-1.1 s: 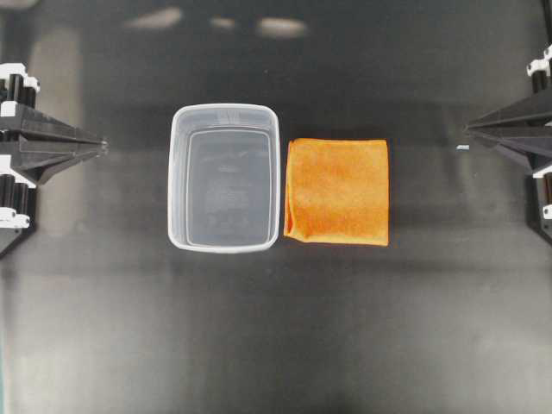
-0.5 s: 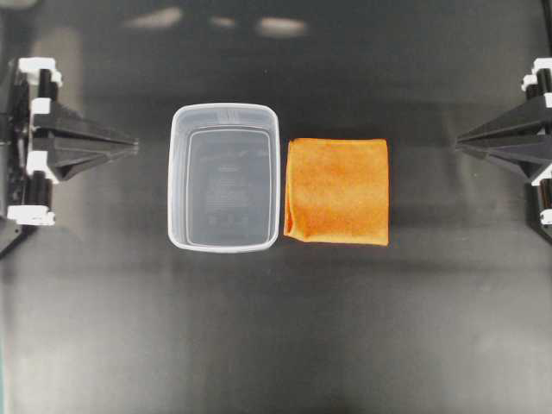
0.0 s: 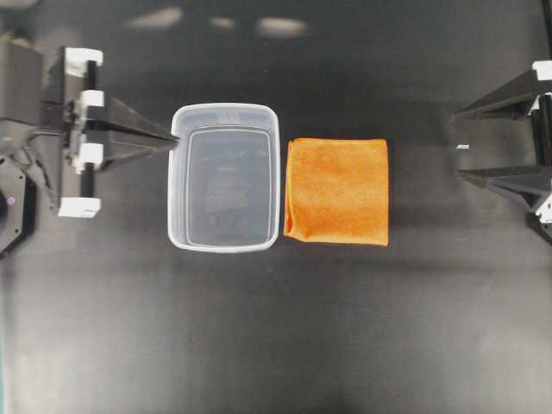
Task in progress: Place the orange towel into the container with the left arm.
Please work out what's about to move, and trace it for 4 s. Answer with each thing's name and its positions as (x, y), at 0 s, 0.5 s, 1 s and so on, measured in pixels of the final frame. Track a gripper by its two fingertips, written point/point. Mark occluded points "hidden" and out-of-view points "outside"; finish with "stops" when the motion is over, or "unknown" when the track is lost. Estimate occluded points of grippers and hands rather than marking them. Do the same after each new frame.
orange towel: (337, 191) (337, 191) (337, 191) (337, 191) (338, 190) (339, 188) (313, 176) (245, 149) (225, 154)
robot's left gripper: (175, 136)/(175, 143) (261, 108)/(263, 174) (339, 134)/(333, 199) (349, 152)/(345, 209) (338, 161)/(335, 214) (333, 187)/(332, 208) (350, 172)/(350, 181) (235, 143)/(234, 153) (216, 148)/(215, 158)
robot's right gripper: (466, 181)/(458, 111) (482, 179)/(474, 111) (505, 174)/(496, 103) stops

